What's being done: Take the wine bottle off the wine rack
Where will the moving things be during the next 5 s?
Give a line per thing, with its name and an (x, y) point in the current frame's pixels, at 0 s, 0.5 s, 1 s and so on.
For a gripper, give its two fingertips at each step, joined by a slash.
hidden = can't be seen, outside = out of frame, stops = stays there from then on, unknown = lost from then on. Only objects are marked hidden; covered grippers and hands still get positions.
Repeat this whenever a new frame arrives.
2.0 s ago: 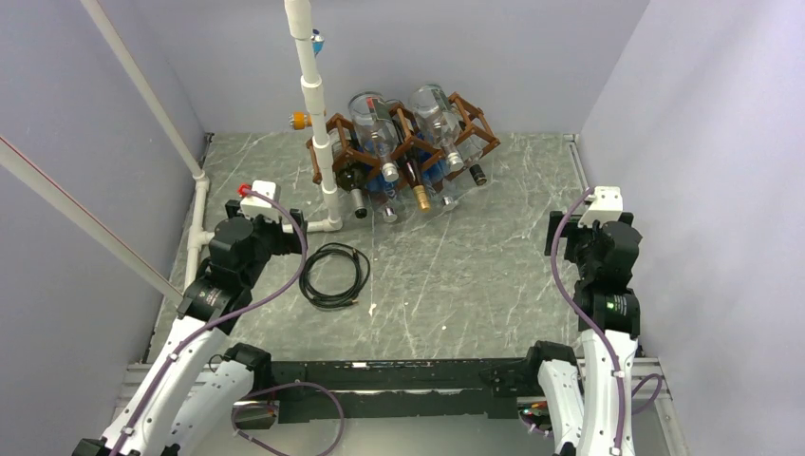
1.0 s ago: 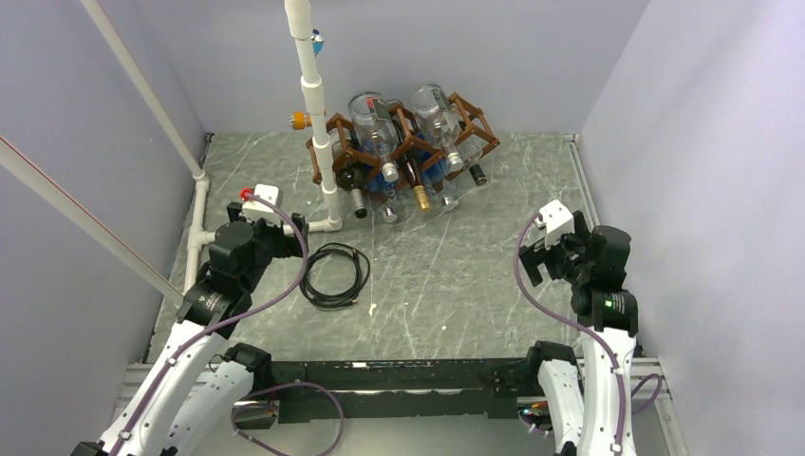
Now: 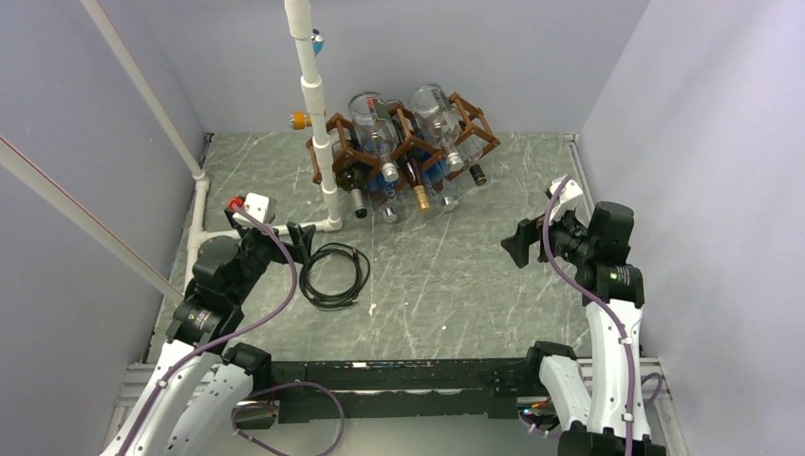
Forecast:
robot's left gripper: (275, 214)/(314, 225) (293, 230)/(327, 236) (314, 233)/(345, 240) (336, 235)/(373, 246) (352, 214)/(394, 212) (365, 172)/(403, 164) (367, 163)/(400, 157) stops

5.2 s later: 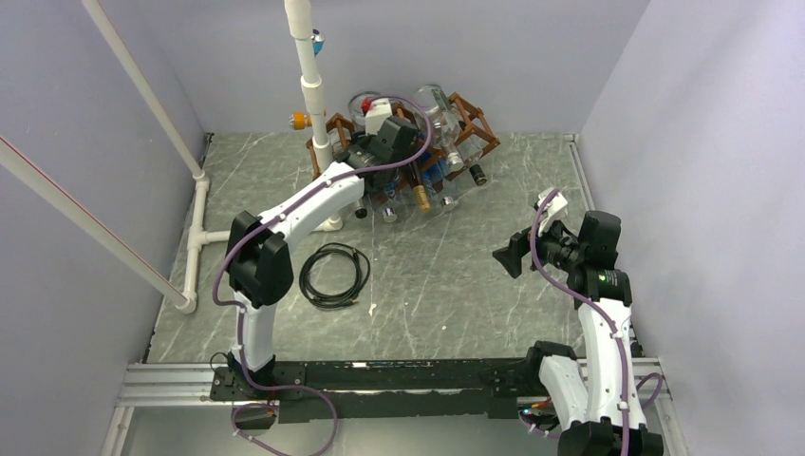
clear bottle with green and red label: (376, 130) (375, 128) (378, 129) (378, 132) (375, 134) (372, 138) (370, 142) (370, 147) (374, 161) (379, 188) (384, 214)
robot's left gripper: (373, 162)/(396, 158) (377, 163)/(389, 161) (376, 165)/(389, 163) (374, 175)/(386, 174) (368, 177)/(381, 175) (365, 183)/(378, 182) (362, 189)/(375, 188) (362, 191)/(375, 190) (366, 205)/(378, 205) (368, 233)/(380, 234) (367, 257)/(378, 259)

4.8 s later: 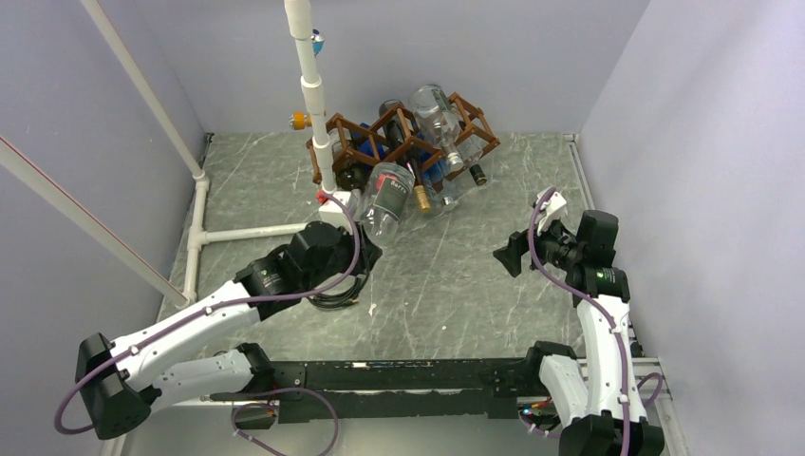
clear bottle with green and red label: (384, 205) (385, 232) (397, 249) (411, 273) (423, 279) (438, 286) (445, 293) (450, 296) (448, 296) (450, 294) (452, 291)
robot's left gripper: (369, 248)/(380, 249) (366, 275)/(376, 277) (375, 288)/(385, 292) (386, 306)/(395, 310) (396, 313)/(406, 318) (413, 317)/(422, 320) (421, 321)/(431, 323) (424, 323)/(434, 325) (421, 323)/(432, 325) (428, 317)/(443, 319) (433, 312)/(450, 312)
robot's right gripper: (495, 251)/(523, 232) (495, 252)/(522, 233) (492, 258)/(517, 236) (493, 269)/(514, 241) (489, 286)/(503, 250) (484, 299)/(488, 258) (478, 300)/(477, 261) (473, 306)/(470, 269) (470, 305)/(466, 272) stops

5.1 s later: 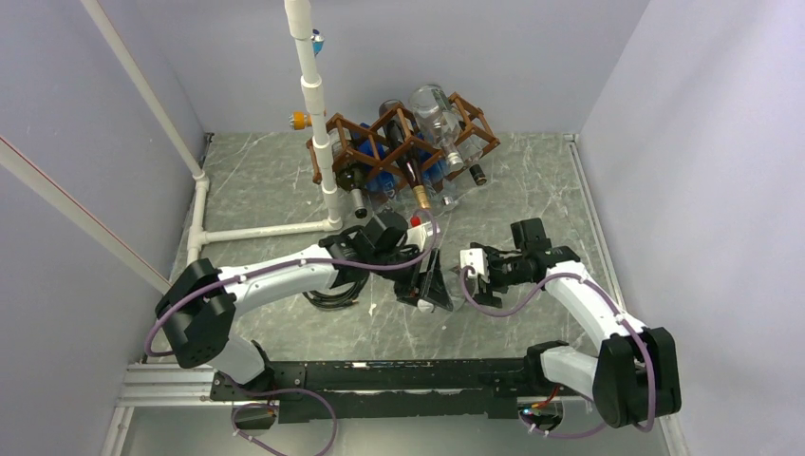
robot's left gripper: (435, 308)/(452, 308) (443, 298)/(459, 297) (451, 280)/(464, 281) (444, 270)/(458, 278) (404, 256)/(423, 275) (353, 243)/(379, 266) (323, 239)/(354, 264) (310, 236)/(343, 257) stops
robot's right gripper: (469, 301)/(466, 268) (468, 302)/(466, 268) (468, 308)/(467, 275) (475, 300)/(478, 266) (481, 292)/(485, 256) (481, 288)/(486, 250) (480, 288)/(484, 249) (470, 286)/(467, 246) (457, 283)/(452, 253) (453, 280)/(451, 261) (456, 273)/(455, 260)

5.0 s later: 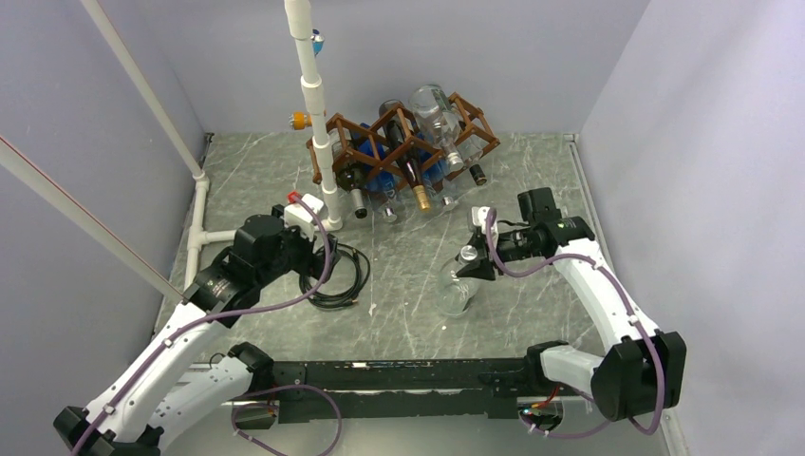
clear bottle with green and red label: (459, 283) (476, 275) (491, 261) (501, 250) (514, 219) (533, 174) (523, 158) (515, 150) stops
robot's left gripper: (306, 235)/(339, 254) (299, 231)/(333, 249) (292, 229)/(327, 246) (288, 228)/(324, 245) (289, 226)/(325, 244) stops
robot's right gripper: (457, 273)/(456, 260) (473, 258)/(476, 245) (490, 240)/(497, 230) (498, 230)/(506, 222) (518, 180)/(528, 175) (536, 144)/(547, 143) (534, 126)/(545, 126) (517, 121)/(528, 121) (514, 99)/(544, 97) (512, 98)/(546, 85) (489, 121)/(518, 103)

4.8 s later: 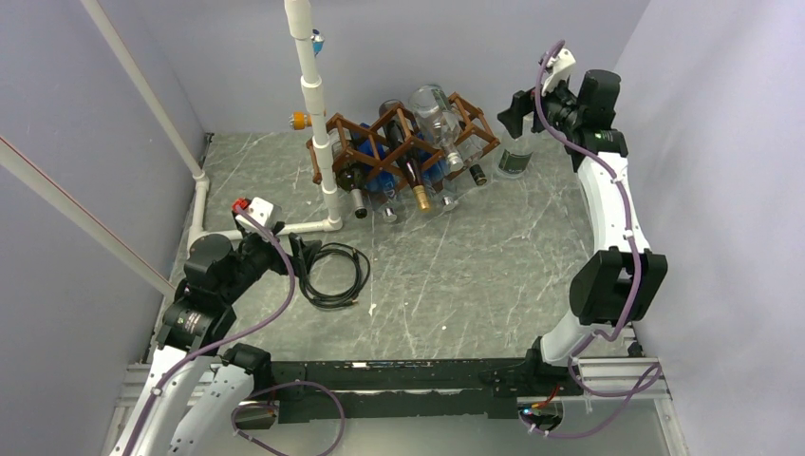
robot's right gripper: (499, 115)/(529, 98) (455, 138)/(481, 115) (444, 140)/(471, 120) (438, 139)/(470, 128) (429, 147)/(461, 140) (430, 148)/(457, 145) (430, 149)/(455, 145) (431, 150)/(454, 146) (434, 152)/(450, 149) stops

